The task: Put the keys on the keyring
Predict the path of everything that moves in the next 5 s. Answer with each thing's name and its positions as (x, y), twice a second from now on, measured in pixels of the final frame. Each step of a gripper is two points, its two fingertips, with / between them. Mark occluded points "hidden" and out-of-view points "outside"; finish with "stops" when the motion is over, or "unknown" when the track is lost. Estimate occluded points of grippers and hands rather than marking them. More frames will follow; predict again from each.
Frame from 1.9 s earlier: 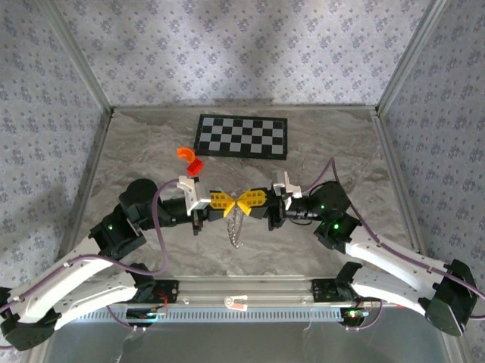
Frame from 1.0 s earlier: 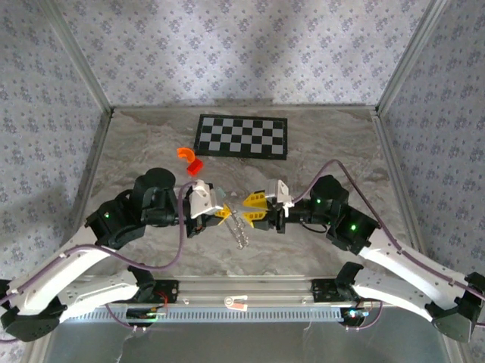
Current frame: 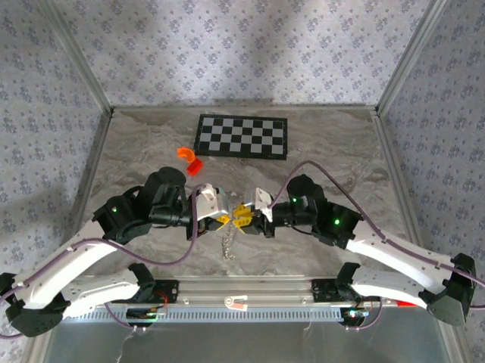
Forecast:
metal keyring with small rings: (229, 232) (232, 231) (234, 229) (232, 224) (230, 220) (229, 217) (230, 218) (231, 219) stops
robot's left gripper: (227, 219)/(227, 219) (227, 219)/(227, 219) (226, 217)/(226, 217) (226, 209)/(228, 219) (221, 207)/(225, 218) (216, 205)/(220, 217) (218, 202)/(222, 212) (222, 196)/(226, 206) (226, 198)/(228, 205) (228, 201)/(229, 204) (230, 204)/(230, 204)
robot's right gripper: (233, 223)/(234, 216) (232, 221)/(232, 220) (231, 218)/(231, 218) (230, 212)/(230, 211) (232, 205)/(232, 205) (232, 201)/(232, 201) (232, 203)/(232, 203) stops

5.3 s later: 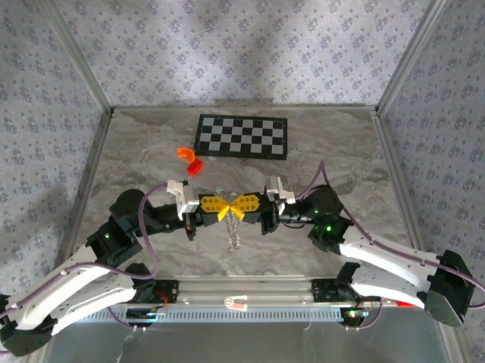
metal keyring with small rings: (232, 223) (228, 222) (217, 222) (205, 219) (203, 220) (201, 222) stops
robot's left gripper: (230, 204)/(230, 204) (225, 209)/(225, 209) (213, 207)/(213, 207) (199, 208)/(199, 208) (197, 208)/(197, 208) (197, 211)/(197, 211) (194, 211)/(194, 211) stops
robot's right gripper: (231, 208)/(231, 207) (236, 213)/(237, 205) (240, 202)/(249, 180) (231, 183)/(250, 169) (231, 189)/(250, 181) (230, 200)/(247, 190) (231, 203)/(246, 196) (227, 201)/(239, 195) (224, 200)/(232, 195) (224, 200)/(228, 198) (226, 200)/(227, 200)

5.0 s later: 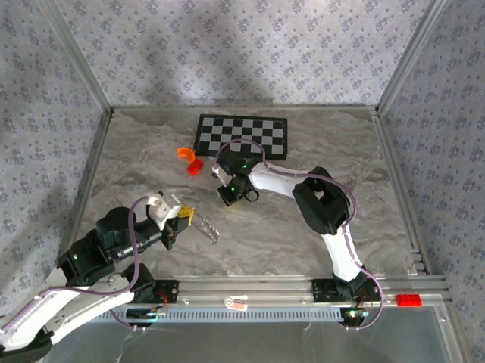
key with green tag: (222, 195) (228, 202) (243, 212) (249, 216) (248, 215) (248, 215) (248, 215) (248, 216) (252, 219) (257, 226) hidden
robot's right gripper: (226, 200)/(227, 200) (235, 207)/(235, 207) (252, 219)/(253, 219) (253, 222)/(258, 219) (253, 219)/(262, 214) (253, 222)/(260, 217) (252, 220)/(255, 218) (252, 219)/(252, 219) (258, 223)/(258, 223) (266, 231)/(266, 231) (267, 233)/(267, 233)

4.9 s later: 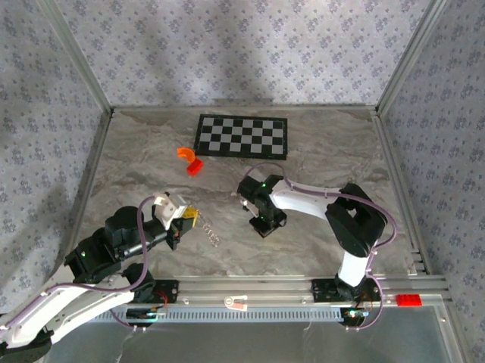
robot's right gripper: (267, 233)/(267, 233) (265, 235)/(269, 231) (264, 236)/(278, 228) (263, 234)/(274, 230) (266, 233)/(270, 231) (267, 232)/(267, 232) (275, 236)/(276, 235) (276, 238)/(276, 237) (267, 237)/(278, 229) (273, 241)/(285, 236) (273, 242)/(285, 238)

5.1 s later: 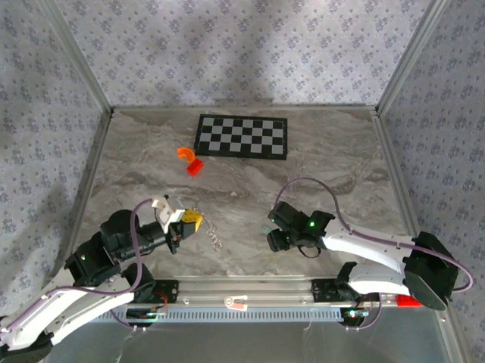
robot's right gripper: (273, 242)/(285, 238) (272, 245)/(286, 240) (273, 245)/(285, 241) (274, 247)/(284, 243) (271, 240)/(280, 237) (273, 238)/(279, 236) (274, 235)/(275, 235) (276, 233)/(276, 233) (284, 245)/(284, 245) (282, 251)/(282, 251) (276, 248)/(285, 243)

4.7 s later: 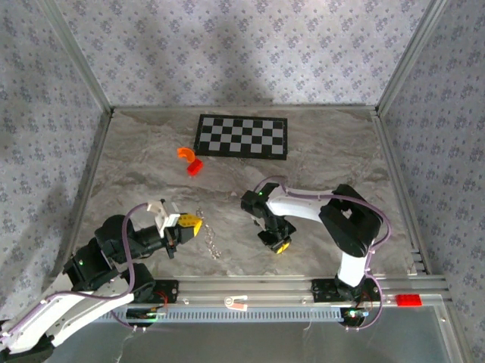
robot's right gripper: (280, 251)/(282, 249) (275, 251)/(287, 246) (278, 254)/(287, 251) (279, 251)/(284, 250) (282, 251)/(282, 251) (284, 258)/(284, 258) (287, 259)/(288, 258) (276, 256)/(289, 250) (282, 260)/(297, 256) (285, 261)/(293, 259) (289, 261)/(291, 261)

